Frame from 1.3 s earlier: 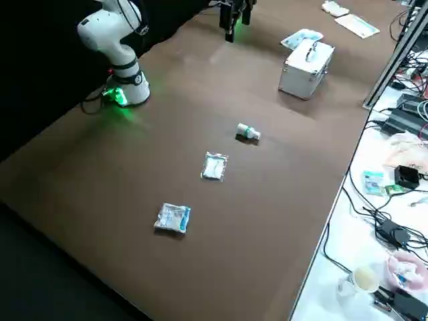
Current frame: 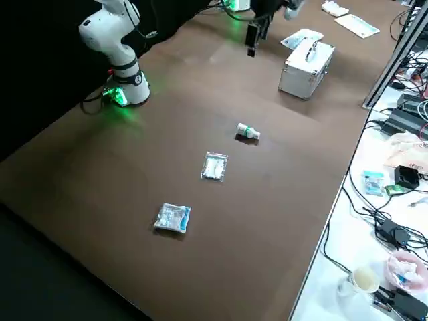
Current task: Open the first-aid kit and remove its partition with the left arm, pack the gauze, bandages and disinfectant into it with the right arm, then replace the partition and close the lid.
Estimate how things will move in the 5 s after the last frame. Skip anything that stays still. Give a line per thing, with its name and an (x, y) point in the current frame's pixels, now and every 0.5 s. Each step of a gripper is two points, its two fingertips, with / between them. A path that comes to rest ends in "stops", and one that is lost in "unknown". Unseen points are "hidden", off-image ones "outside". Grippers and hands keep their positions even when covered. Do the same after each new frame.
robot's left gripper: outside outside outside (312, 2)/outside (314, 18)/(300, 11) (323, 29)/(304, 26) (323, 34)/(304, 31) (320, 39)/(302, 36) (319, 41)/(304, 40) (317, 43)/(304, 41) (313, 44)/(307, 43)
robot's right gripper: (254, 58)/(264, 42) (272, 81)/(288, 67) (294, 96)/(315, 88) (305, 99)/(326, 94) (301, 94)/(320, 91) (301, 89)/(319, 88) (299, 90)/(315, 89) stops

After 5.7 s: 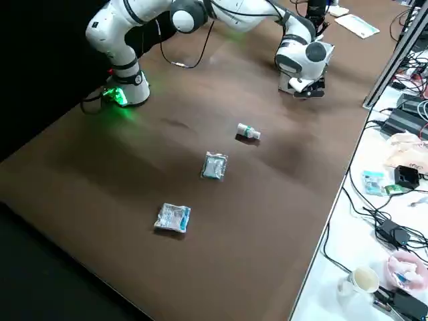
silver first-aid kit with hinged lid: (306, 69) (306, 66) (306, 64) (306, 63) (305, 62) (305, 60) stops
robot's left gripper: (312, 44)/(310, 43) (311, 38)/(309, 38) (308, 34)/(306, 33) (305, 32)/(303, 31) (302, 30)/(300, 29) (298, 29)/(296, 28) (295, 29)/(293, 28) (290, 33)/(286, 31) (286, 32)/(278, 27) (285, 33)/(274, 25) (283, 33)/(272, 25)

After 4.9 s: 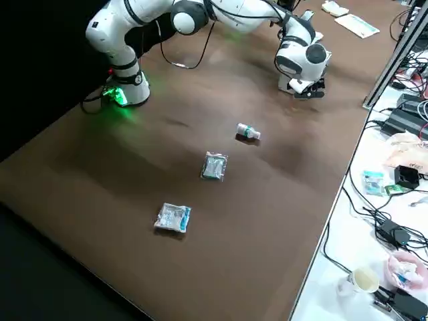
robot's left gripper: (284, 33)/(273, 25) (284, 31)/(273, 24) (285, 29)/(273, 21) (271, 15)/(260, 5) (272, 8)/outside outside outside outside outside outside outside

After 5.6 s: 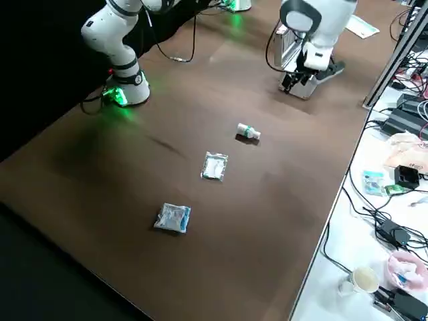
robot's left gripper: outside outside outside outside outside outside outside (322, 12)/(328, 8) (310, 38)/(315, 33) (309, 49)/(314, 44) (308, 56)/(311, 51)
robot's right gripper: (286, 91)/(302, 83) (279, 88)/(294, 72) (270, 76)/(285, 59) (268, 77)/(282, 61) (265, 83)/(278, 67) (261, 97)/(272, 81) (260, 103)/(271, 87) (253, 121)/(264, 106) (245, 130)/(256, 115) (241, 137)/(251, 123) (243, 136)/(251, 121)

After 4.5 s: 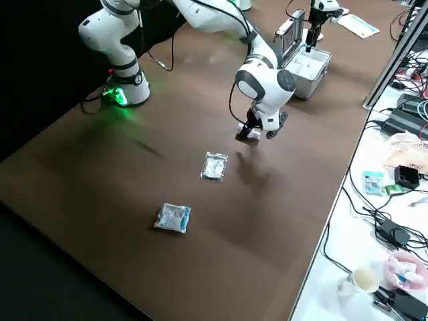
white partition tray: (307, 64) (307, 64) (307, 64) (307, 63) (308, 62) (309, 60) (316, 50) (333, 28) (350, 5) (356, 7) (354, 20)
small white bottle with green label: (249, 132) (249, 132) (249, 132) (249, 132) (255, 125) (262, 118) (272, 106) (289, 87) (305, 68) stops
robot's left gripper: (309, 50)/(314, 44) (308, 56)/(311, 51) (307, 59)/(310, 54) (305, 61)/(308, 57) (306, 60)/(307, 59) (306, 58)/(306, 58) (310, 50)/(310, 50) (327, 28)/(327, 27) (346, 1)/(346, 1) outside (356, 21)/(356, 21)
robot's right gripper: (241, 137)/(251, 123) (242, 136)/(250, 121) (241, 137)/(246, 126) (243, 136)/(246, 129) (246, 125)/(250, 118) (252, 122)/(255, 116) (262, 113)/(266, 107) (272, 96)/(277, 90) (296, 74)/(301, 68) (297, 70)/(301, 64) (294, 68)/(299, 62)

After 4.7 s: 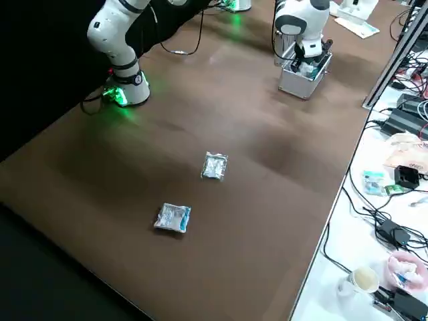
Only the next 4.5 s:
white partition tray: (358, 8) (353, 26) (348, 45) (346, 52) stops
robot's left gripper: (357, 3)/(357, 3) (354, 29)/(354, 29) (348, 42)/(348, 42) (347, 44)/(347, 43) (357, 18)/(363, 12) outside outside outside outside outside
robot's right gripper: (295, 71)/(299, 65) (295, 66)/(299, 60) (297, 64)/(304, 53) (300, 65)/(309, 53) (302, 71)/(313, 57) (278, 103)/(288, 86) (236, 149)/(244, 132) (216, 177)/(222, 161) (209, 181)/(214, 167) (209, 181)/(213, 169)

